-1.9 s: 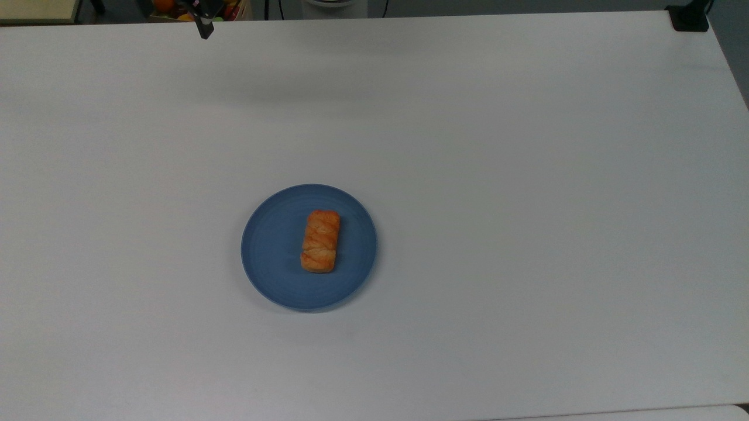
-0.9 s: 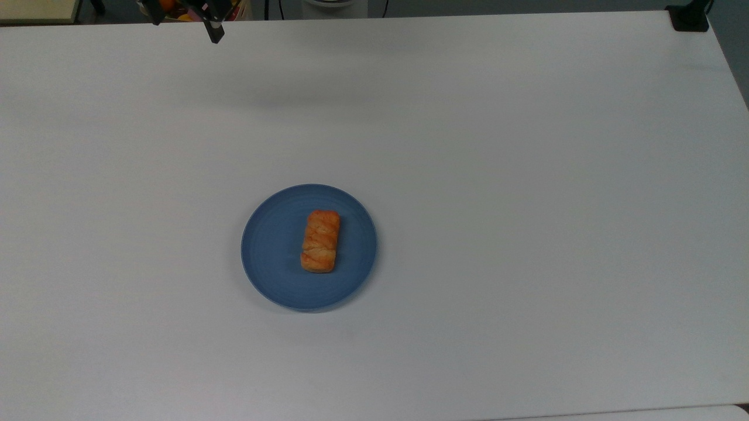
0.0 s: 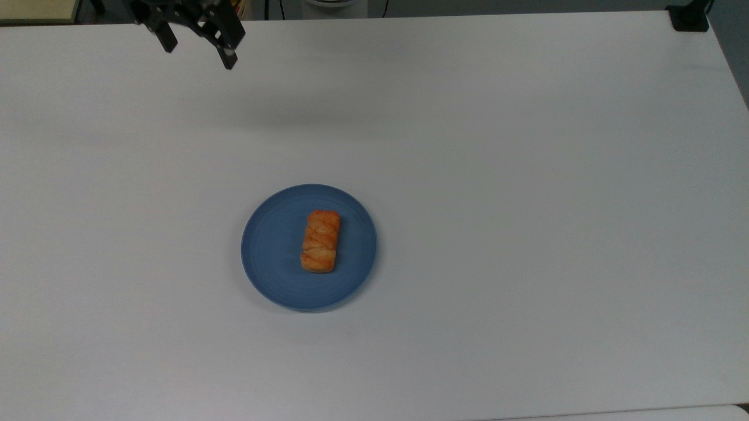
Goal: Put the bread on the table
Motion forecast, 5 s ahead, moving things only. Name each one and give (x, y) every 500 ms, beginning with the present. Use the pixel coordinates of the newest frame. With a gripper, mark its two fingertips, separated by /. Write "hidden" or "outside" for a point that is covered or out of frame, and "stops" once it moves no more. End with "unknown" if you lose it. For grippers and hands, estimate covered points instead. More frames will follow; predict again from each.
golden brown bread: (321, 241) (321, 241) (321, 241) (321, 241) (319, 241) (321, 244) (292, 209) (221, 129) (116, 71) (43, 54) (9, 53)
gripper: (174, 51)/(229, 66) (222, 129)/(277, 142) (282, 190)/(334, 205) (297, 234)/(344, 248) (302, 240)/(337, 249) (317, 247)/(325, 248) (291, 217)/(297, 218) (215, 129)/(222, 131) (110, 73)/(116, 75) (28, 48)/(34, 51) outside/(0, 53)

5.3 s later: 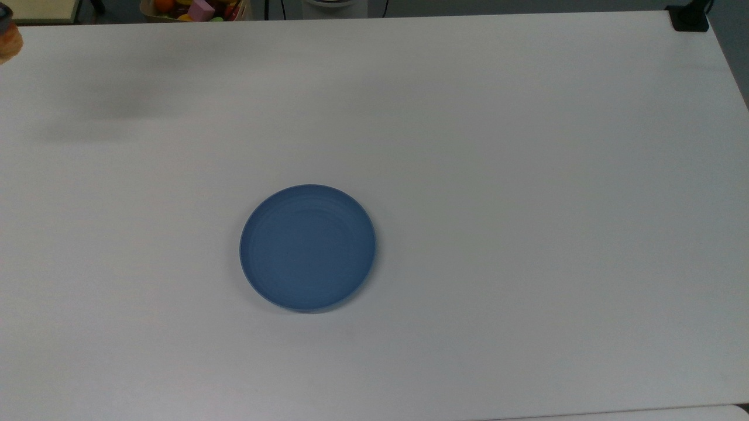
golden brown bread: (0, 56) (2, 104) (29, 170) (52, 206) (61, 219) (58, 222) (66, 223) stops
gripper: outside outside (21, 170)/(27, 172) (49, 210)/(56, 212) (51, 222)/(87, 234) (46, 219)/(97, 236) (47, 221)/(98, 238) (47, 222)/(98, 239) outside/(44, 198) (76, 51)/(128, 64) (107, 13)/(159, 22)

